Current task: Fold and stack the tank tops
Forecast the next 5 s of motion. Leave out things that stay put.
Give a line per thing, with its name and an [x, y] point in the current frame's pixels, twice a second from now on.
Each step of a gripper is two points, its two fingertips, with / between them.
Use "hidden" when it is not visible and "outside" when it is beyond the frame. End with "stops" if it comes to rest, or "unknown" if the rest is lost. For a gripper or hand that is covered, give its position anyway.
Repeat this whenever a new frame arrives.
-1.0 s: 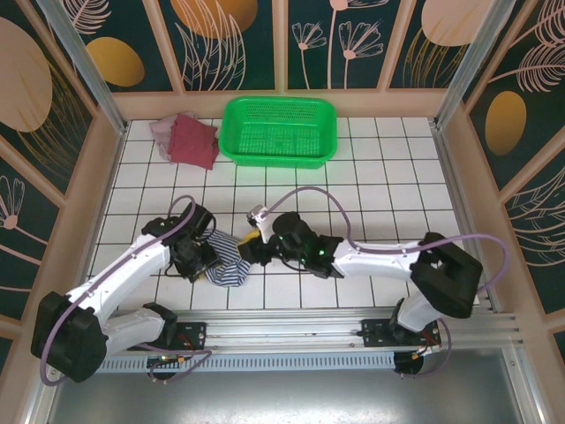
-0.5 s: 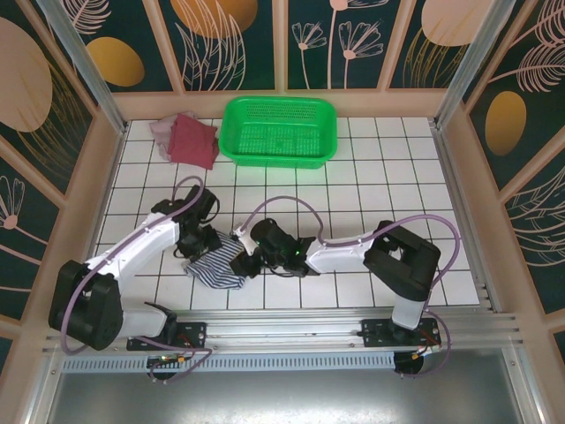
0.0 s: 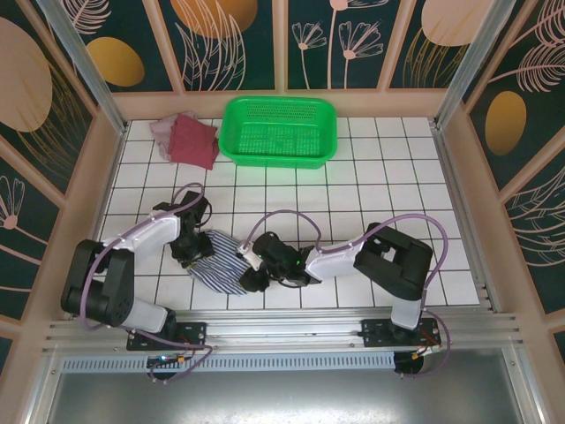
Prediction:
striped tank top: [220, 262] [225, 259] [230, 255] [232, 254] [234, 252] [221, 213] [200, 163] [190, 146] [185, 137] stops
robot's left gripper: [194, 262]/[207, 257] [188, 234]/[213, 230] [201, 246]/[223, 242] [210, 250]/[225, 246] [220, 241]/[220, 241] [206, 199]/[207, 198] [188, 146]/[189, 146] [178, 119]/[179, 119] [164, 130]/[172, 128] [139, 133]/[165, 127] [149, 196]/[179, 188]
robot's right gripper: [242, 281]/[246, 275] [248, 257]/[257, 250] [268, 244]/[278, 239] [273, 248]/[284, 243] [274, 245]/[284, 240] [283, 231]/[294, 228] [284, 220]/[295, 216] [284, 215]/[295, 212] [284, 211]/[296, 209] [308, 185]/[325, 183] [373, 180]/[402, 185]

